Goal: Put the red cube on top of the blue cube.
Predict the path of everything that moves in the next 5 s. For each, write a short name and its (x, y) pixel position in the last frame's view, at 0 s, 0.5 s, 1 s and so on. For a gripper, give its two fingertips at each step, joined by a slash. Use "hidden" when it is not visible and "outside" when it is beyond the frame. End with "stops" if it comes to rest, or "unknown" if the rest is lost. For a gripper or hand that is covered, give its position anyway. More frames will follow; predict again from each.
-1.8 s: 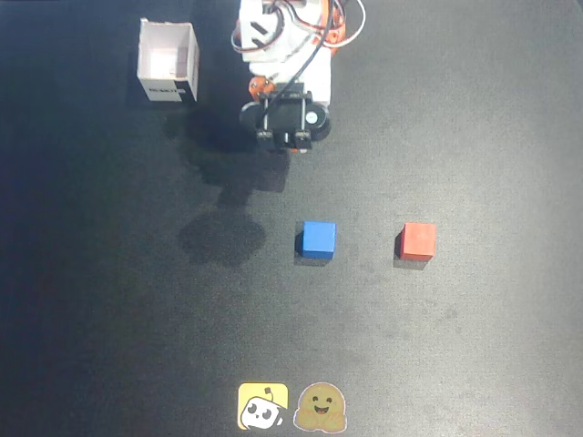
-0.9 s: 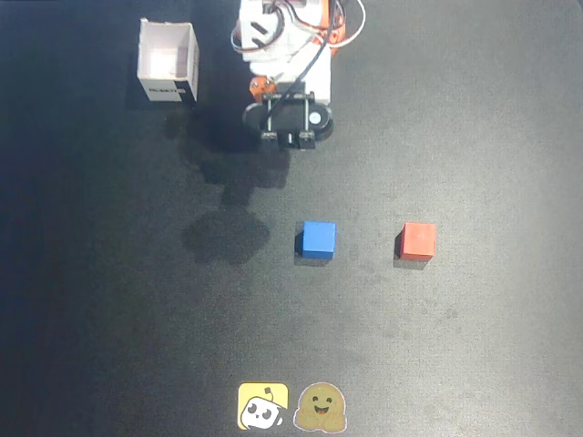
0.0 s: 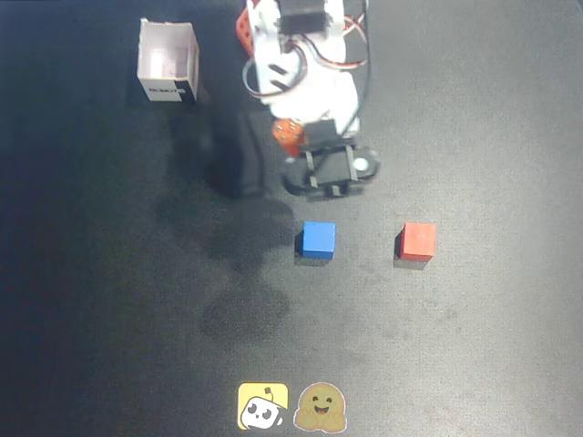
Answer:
red cube: (417, 242) (417, 242) (417, 242) hidden (417, 242) (417, 242) (418, 242) (418, 242) (419, 242) (414, 241) (393, 231)
gripper: (324, 179)/(324, 180) (345, 204)/(345, 204) (380, 225)/(378, 225) (422, 234)/(379, 246) (436, 231)/(391, 239) (445, 239)/(400, 243) (444, 246)/(400, 249) (438, 242)/(398, 243) (439, 241)/(413, 241) (434, 238)/(410, 238) (413, 232)/(388, 233)

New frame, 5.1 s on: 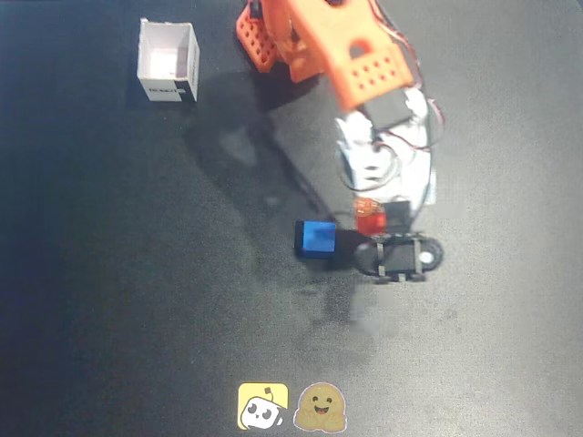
red cube: (388, 229) (345, 217) (316, 214) (310, 215) (312, 222) (315, 229) (319, 231) (319, 231) hidden (319, 231) (319, 231)
gripper: (404, 231)/(378, 232) (366, 222)/(340, 222) (339, 223)/(313, 221) (331, 217)/(306, 214) (332, 224)/(306, 221) (332, 232)/(307, 230) (335, 232)/(306, 230) (336, 232)/(296, 229) (336, 218)/(297, 220) (316, 175)/(314, 175) (308, 144)/(308, 144)

